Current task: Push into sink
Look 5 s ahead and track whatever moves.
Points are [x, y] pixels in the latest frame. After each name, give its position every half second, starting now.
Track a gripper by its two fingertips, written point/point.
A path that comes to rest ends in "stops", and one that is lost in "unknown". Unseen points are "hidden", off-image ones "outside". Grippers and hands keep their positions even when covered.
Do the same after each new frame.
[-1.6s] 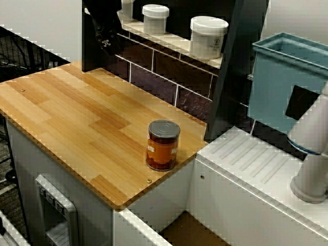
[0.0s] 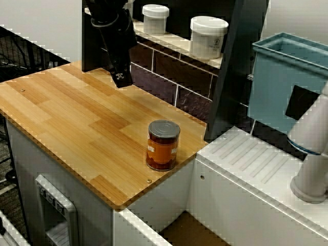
orange can: [163, 146] [163, 146] [163, 146] [163, 146] [163, 146] [163, 146] [163, 146] [163, 146] [165, 151] [182, 188] [208, 238]
black gripper: [126, 86]/[131, 63] [122, 95]/[129, 74] [125, 101]/[133, 81] [138, 102]/[148, 81] [139, 109]/[152, 88] [133, 123]/[151, 104] [127, 133]/[150, 115] [134, 141]/[157, 122] [142, 151]/[166, 132] [153, 165]/[178, 145] [167, 181]/[192, 160]

